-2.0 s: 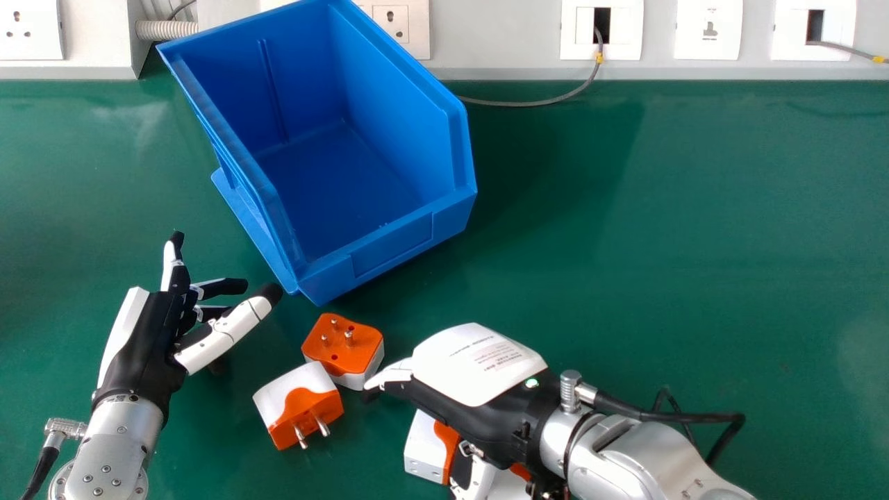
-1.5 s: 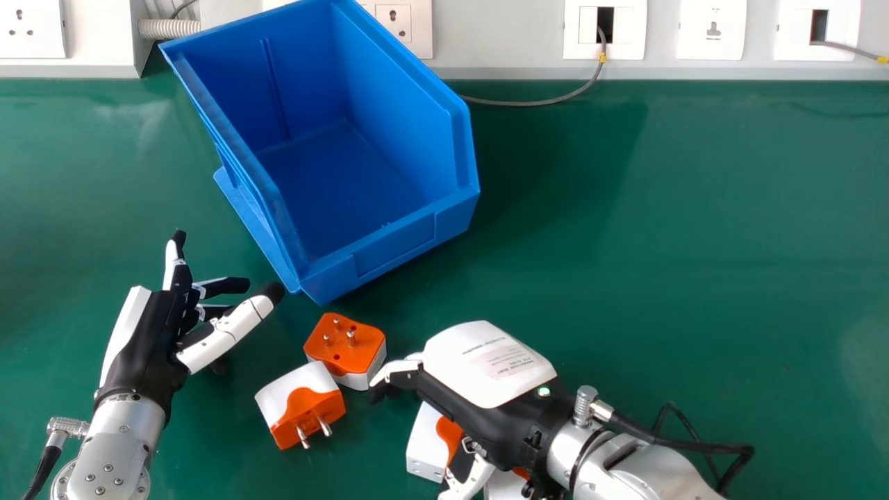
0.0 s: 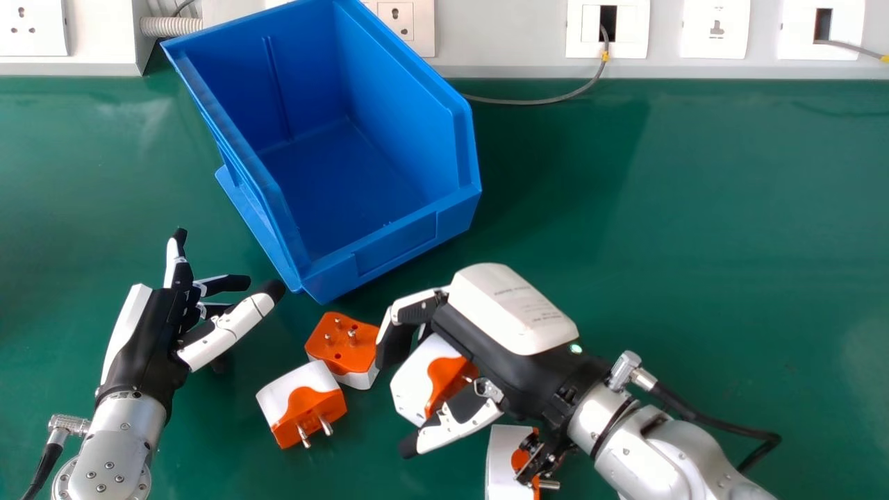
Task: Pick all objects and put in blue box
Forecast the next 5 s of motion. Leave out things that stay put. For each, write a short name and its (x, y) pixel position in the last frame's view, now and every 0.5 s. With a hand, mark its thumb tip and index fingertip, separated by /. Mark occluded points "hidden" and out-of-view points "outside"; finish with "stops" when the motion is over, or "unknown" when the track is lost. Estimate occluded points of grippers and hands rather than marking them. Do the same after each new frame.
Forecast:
white and orange plug adapter: (432, 382) (437, 356) (443, 284) (422, 203) (389, 150) (383, 148) (379, 150) (384, 163) (351, 138) (346, 142) (354, 154)
right robot hand: (403, 450)/(379, 364) (405, 425)/(383, 340) (406, 351)/(391, 266) (385, 270)/(371, 185) (356, 218)/(340, 133) (359, 210)/(337, 133) (363, 207)/(336, 135) (372, 218)/(344, 149) (379, 226)/(320, 119) (379, 229)/(293, 84) (419, 279)/(350, 106)

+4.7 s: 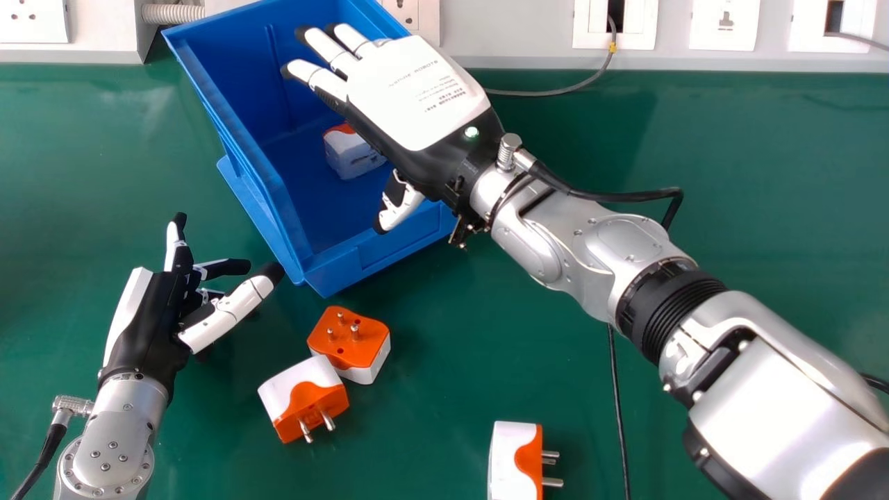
right robot hand: (378, 229)/(283, 71) (447, 312)/(394, 130) (515, 403)/(490, 203) (541, 463)/(483, 308) (545, 499)/(461, 394) (516, 499)/(435, 416) (508, 499)/(426, 413) (501, 499)/(431, 419) (489, 499)/(449, 450) (479, 499)/(445, 446) (469, 499)/(441, 441)

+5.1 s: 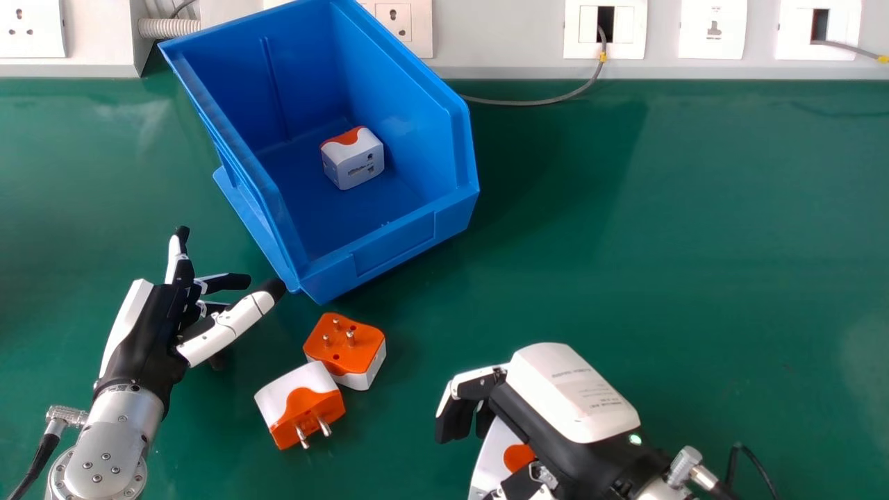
white and orange plug adapter: (508, 462) (507, 407) (505, 351) (499, 291) (473, 214) (446, 177) (419, 167) (392, 157) (374, 151) stops
left robot hand: (281, 285)/(183, 229) (281, 284)/(183, 228) (281, 283)/(183, 227) (281, 281)/(183, 226) (281, 279)/(184, 223) (280, 275)/(184, 220) (280, 271)/(184, 216) stops
right robot hand: (467, 499)/(440, 440) (459, 450)/(443, 382) (452, 401)/(445, 324) (441, 347)/(441, 263) (414, 274)/(412, 188) (390, 237)/(383, 155) (369, 226)/(354, 149) (349, 214)/(325, 143) (335, 208)/(307, 140) (332, 208)/(301, 142) (341, 210)/(306, 144)

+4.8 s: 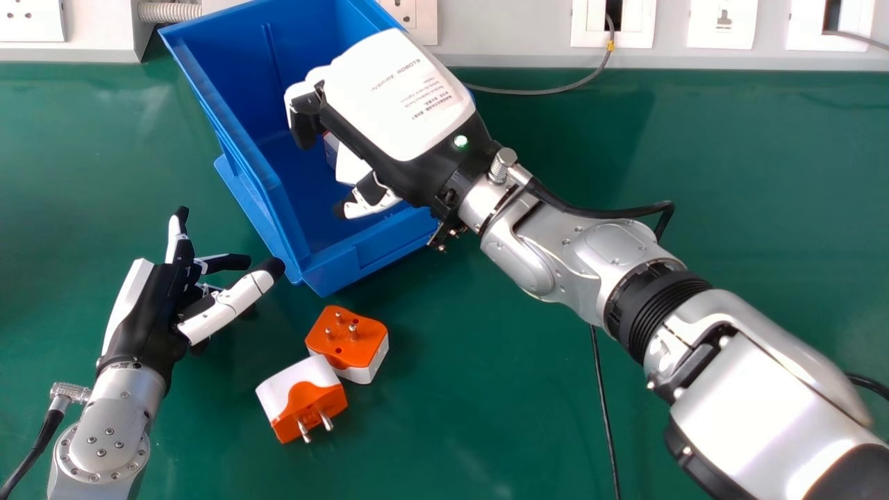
white and orange plug adapter: (354, 154) (354, 154) (342, 142) (329, 136) stops
white and orange plug adapter: (368, 154) (377, 154) (360, 156) (326, 168) (313, 175) stops
right robot hand: (336, 211)/(303, 146) (348, 209)/(312, 142) (349, 206)/(284, 105) (332, 192)/(248, 53) (341, 262)/(306, 88) (352, 346)/(344, 161) (350, 399)/(332, 220) (348, 452)/(320, 280) (366, 487)/(292, 375) (368, 499)/(277, 401) (324, 480)/(248, 339)

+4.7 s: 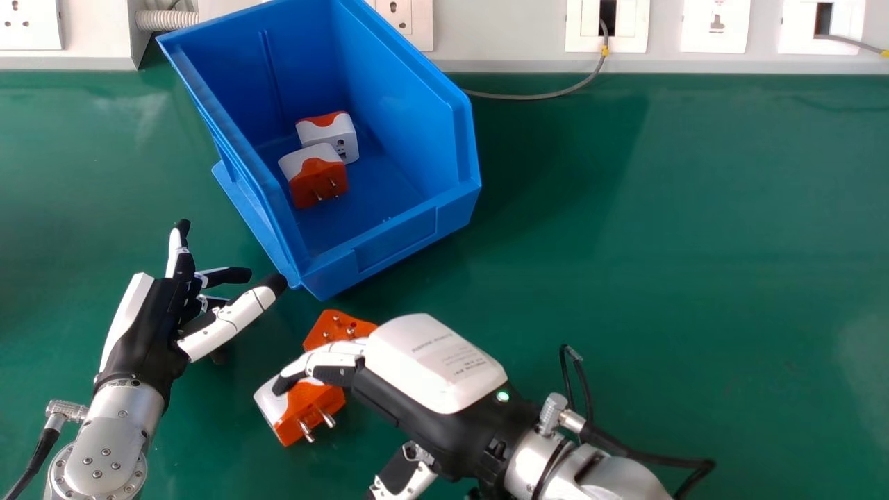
white and orange plug adapter: (300, 404) (300, 404) (300, 404) (295, 407) (290, 410) (293, 397) (325, 451) (318, 429) (311, 407) (328, 352) (379, 250)
white and orange plug adapter: (346, 349) (346, 349) hidden hidden hidden hidden (382, 331) stops
right robot hand: (364, 499)/(275, 390) (297, 467)/(229, 304) (301, 499)/(219, 365) (317, 499)/(226, 386) (333, 499)/(232, 407) (338, 492)/(242, 392) (356, 499)/(289, 426) (341, 483)/(281, 401) (327, 467)/(273, 376) (335, 417)/(293, 318) (377, 317)/(356, 209)

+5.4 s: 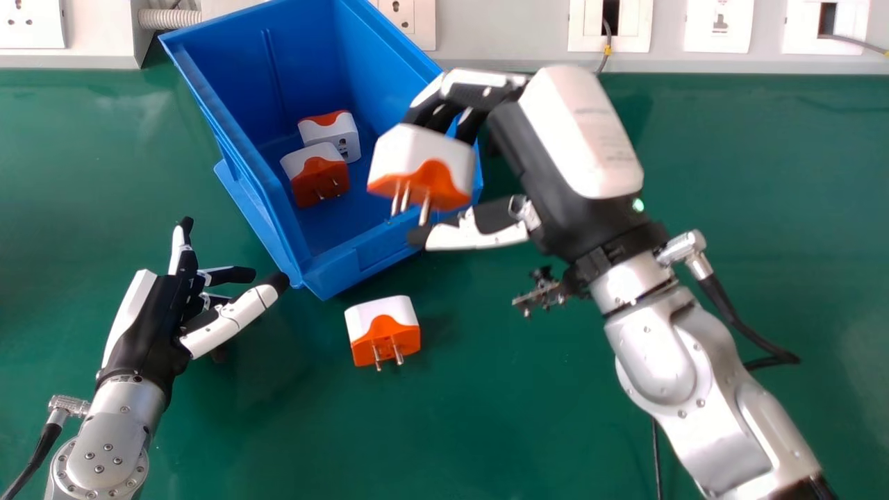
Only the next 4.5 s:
white and orange plug adapter: (313, 175) (313, 175) (313, 175) (305, 169) (297, 163) (290, 158) stops
white and orange plug adapter: (421, 168) (392, 147) (364, 126) (366, 142) (369, 157) (363, 176) (358, 183) stops
left robot hand: (285, 279)/(189, 219) (285, 276)/(189, 217) (286, 274)/(189, 214) (285, 272)/(188, 213) (284, 270)/(188, 212) (283, 268)/(187, 211) (275, 264)/(178, 206) (283, 281)/(187, 221) stops
right robot hand: (411, 237)/(407, 122) (392, 212)/(374, 108) (372, 186)/(342, 94) (376, 188)/(333, 65) (379, 190)/(324, 35) (372, 182)/(308, 0) (417, 356)/(397, 157) (438, 487)/(403, 299) (429, 467)/(400, 286) (414, 449)/(378, 268)

